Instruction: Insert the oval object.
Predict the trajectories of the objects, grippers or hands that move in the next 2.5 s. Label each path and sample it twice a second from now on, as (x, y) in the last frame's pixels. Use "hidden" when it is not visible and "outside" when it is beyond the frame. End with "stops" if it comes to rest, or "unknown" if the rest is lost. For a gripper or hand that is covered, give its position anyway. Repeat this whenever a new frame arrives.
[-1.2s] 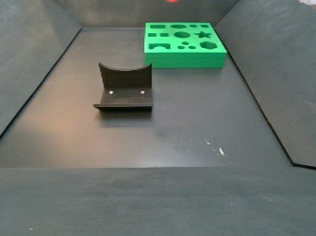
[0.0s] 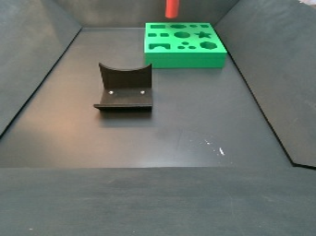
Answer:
red oval peg: (172, 7) (176, 10) (178, 10) (180, 12) (181, 14) (181, 15)

